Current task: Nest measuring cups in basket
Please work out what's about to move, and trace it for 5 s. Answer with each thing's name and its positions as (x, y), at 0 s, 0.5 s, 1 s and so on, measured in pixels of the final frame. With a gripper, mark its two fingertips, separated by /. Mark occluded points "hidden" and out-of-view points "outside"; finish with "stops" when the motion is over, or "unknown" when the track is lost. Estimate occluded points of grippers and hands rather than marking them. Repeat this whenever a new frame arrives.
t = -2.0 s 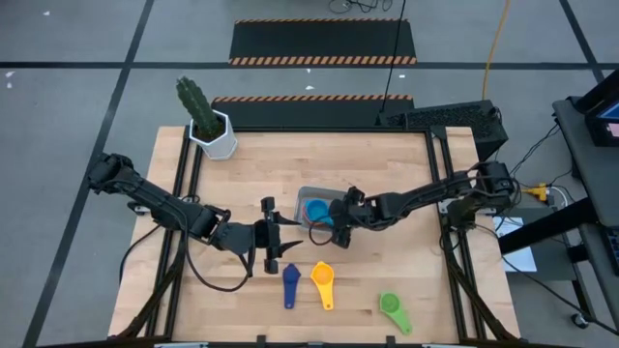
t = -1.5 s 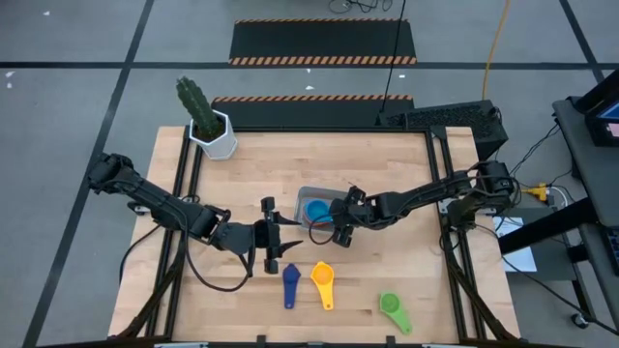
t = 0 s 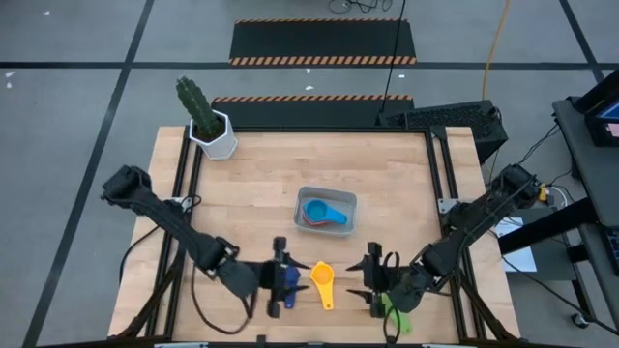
yellow measuring cup: (323, 283) (323, 283) (323, 283) (323, 283) (322, 277) (322, 253) (320, 230) (319, 212) (325, 210) stops
robot's left gripper: (311, 268)/(309, 286) (319, 286)/(315, 302) (319, 285)/(314, 299) (320, 275)/(313, 287) (318, 275)/(316, 279) (317, 259)/(317, 260) (312, 231)/(312, 232) (316, 218)/(316, 218) (325, 216)/(325, 217) (323, 215)/(323, 216) (320, 214)/(321, 218)
robot's right gripper: (347, 289)/(347, 271) (345, 315)/(344, 296) (349, 325)/(347, 306) (349, 324)/(347, 305) (347, 322)/(345, 303) (342, 297)/(341, 279) (343, 266)/(347, 254) (352, 248)/(360, 239) (361, 247)/(369, 237) stops

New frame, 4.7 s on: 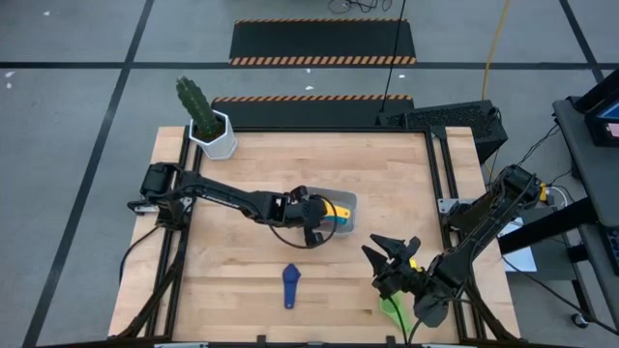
robot's left gripper: (322, 215)/(323, 217) (321, 214)/(323, 218) (329, 221)/(330, 226) (334, 226)/(334, 230) (334, 221)/(335, 226) (337, 227)/(337, 231) (336, 243)/(335, 248) (330, 266)/(329, 271) (328, 280)/(328, 285) stops
robot's right gripper: (363, 245)/(372, 235) (363, 245)/(372, 235) (363, 246)/(372, 235) (364, 249)/(373, 237) (364, 249)/(373, 238) (363, 250)/(374, 237) (354, 274)/(360, 255) (367, 316)/(368, 297) (380, 339)/(381, 322) (388, 322)/(391, 306) (387, 319)/(390, 304)

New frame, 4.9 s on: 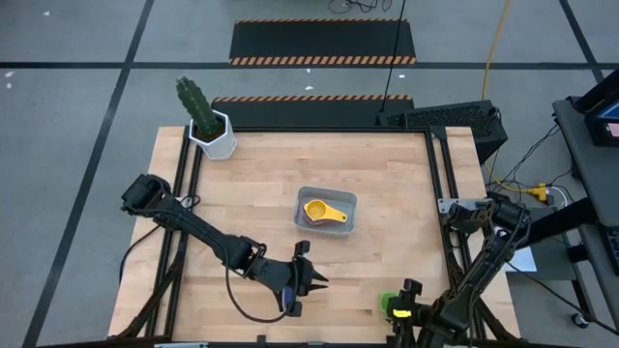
green measuring cup: (394, 310) (395, 308) (388, 296) (381, 284) (369, 262) (348, 225) (329, 199) (324, 207) stops
robot's left gripper: (328, 281)/(327, 287) (328, 281)/(327, 287) (328, 281)/(327, 287) (328, 282)/(328, 288) (317, 262)/(316, 267) (287, 254)/(286, 259) (285, 242)/(285, 247) stops
robot's right gripper: (388, 318)/(391, 303) (388, 312)/(390, 302) (392, 309)/(392, 308) (382, 298)/(382, 298) (363, 263)/(363, 263) (337, 222)/(337, 222) (322, 207)/(322, 207) (318, 213)/(318, 213) (318, 215)/(318, 215) (317, 215)/(317, 214) (319, 205)/(319, 205)

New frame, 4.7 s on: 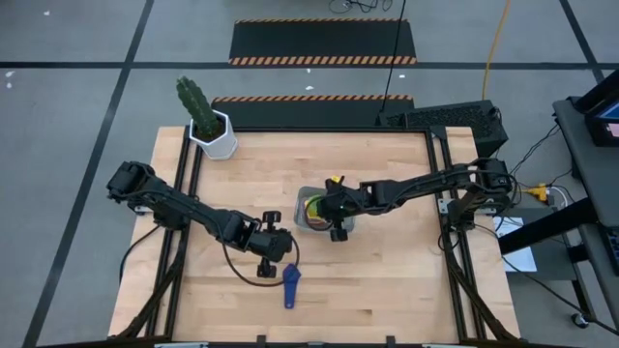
robot's right gripper: (317, 214)/(317, 214) (317, 205)/(317, 205) (312, 213)/(312, 213) (312, 214)/(312, 211) (313, 214)/(314, 208) (326, 216)/(331, 205) (323, 219)/(333, 200) (322, 222)/(332, 203) (318, 224)/(328, 206) (321, 220)/(329, 204) (322, 224)/(328, 212)

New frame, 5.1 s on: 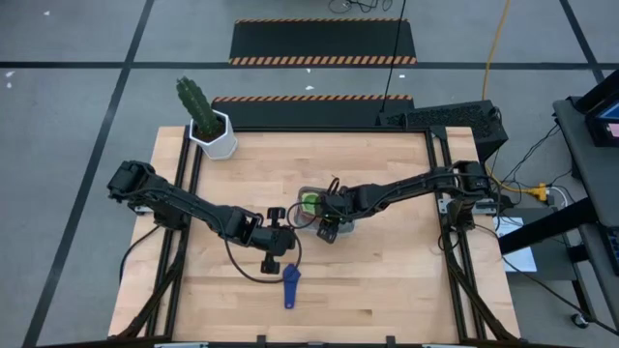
dark blue measuring cup: (290, 283) (290, 283) (290, 283) (290, 283) (290, 283) (290, 283) (290, 283) (293, 280) (301, 274) (309, 267) (314, 262)
robot's left gripper: (290, 240)/(290, 245) (290, 240)/(290, 245) (290, 240)/(290, 245) (292, 243)/(292, 247) (292, 277)/(291, 282) (294, 304)/(292, 317) (290, 309)/(287, 320) (293, 299)/(291, 307) (293, 294)/(293, 294) (302, 290)/(302, 291) (309, 271)/(309, 271)
robot's right gripper: (322, 223)/(329, 211) (325, 220)/(330, 211) (327, 217)/(331, 207) (325, 214)/(331, 201) (331, 237)/(335, 221) (345, 268)/(346, 251) (344, 298)/(345, 280) (346, 304)/(346, 286) (346, 304)/(346, 285) (337, 304)/(335, 284) (331, 294)/(333, 274)

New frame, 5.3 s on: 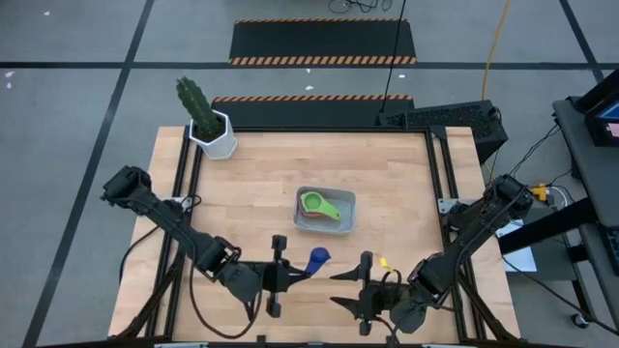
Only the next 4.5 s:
dark blue measuring cup: (316, 261) (320, 262) (322, 266) (323, 271) (334, 274) (347, 277) (374, 286) (373, 285) (367, 283) (365, 283)
robot's left gripper: (311, 273)/(311, 274) (316, 272)/(316, 273) (315, 273)/(315, 274) (316, 277)/(316, 278) (316, 270)/(315, 283) (323, 262)/(322, 278) (346, 280)/(343, 296) (356, 275)/(354, 291) (356, 278)/(354, 294) (355, 288)/(355, 289)
robot's right gripper: (331, 297)/(331, 277) (325, 289)/(327, 270) (319, 281)/(321, 263) (318, 277)/(318, 270) (326, 278)/(326, 277) (342, 283)/(342, 283) (380, 295)/(380, 295) (384, 294)/(384, 294) (370, 287)/(370, 287) (370, 287)/(370, 287)

